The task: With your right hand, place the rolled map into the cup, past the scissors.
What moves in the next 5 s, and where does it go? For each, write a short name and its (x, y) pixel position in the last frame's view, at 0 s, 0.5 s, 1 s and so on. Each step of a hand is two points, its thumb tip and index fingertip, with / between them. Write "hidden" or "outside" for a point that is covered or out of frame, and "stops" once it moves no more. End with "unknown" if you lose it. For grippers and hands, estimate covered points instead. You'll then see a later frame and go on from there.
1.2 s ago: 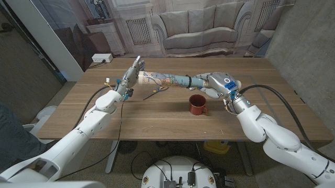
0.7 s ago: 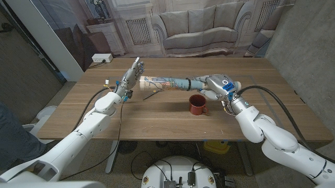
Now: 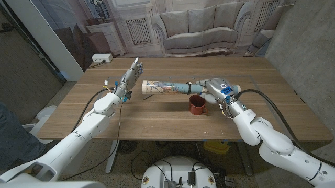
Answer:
rolled map: (192, 88) (193, 91) (194, 93) (196, 95) (197, 96) (197, 97) (197, 98) (196, 98) (196, 98) (197, 97) (199, 97)
right hand: (200, 95)/(195, 84) (201, 97)/(196, 86) (202, 99)/(197, 88) (202, 101)/(198, 90) (203, 102)/(199, 91) (203, 103)/(199, 92) (203, 104)/(199, 92) (202, 105)/(199, 92) (202, 105)/(199, 92) (202, 105)/(199, 91) (202, 104)/(200, 90)

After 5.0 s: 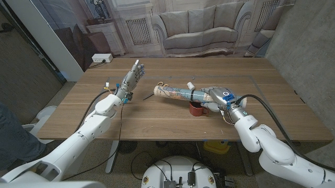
right hand: (202, 104)/(200, 90) (203, 107)/(203, 92) (204, 108)/(204, 93) (204, 108)/(204, 93) (203, 108)/(203, 92) (203, 108)/(204, 90) (203, 108)/(204, 89) (203, 108)/(205, 88) (203, 108)/(205, 88) (202, 107)/(205, 87) (204, 105)/(205, 84)

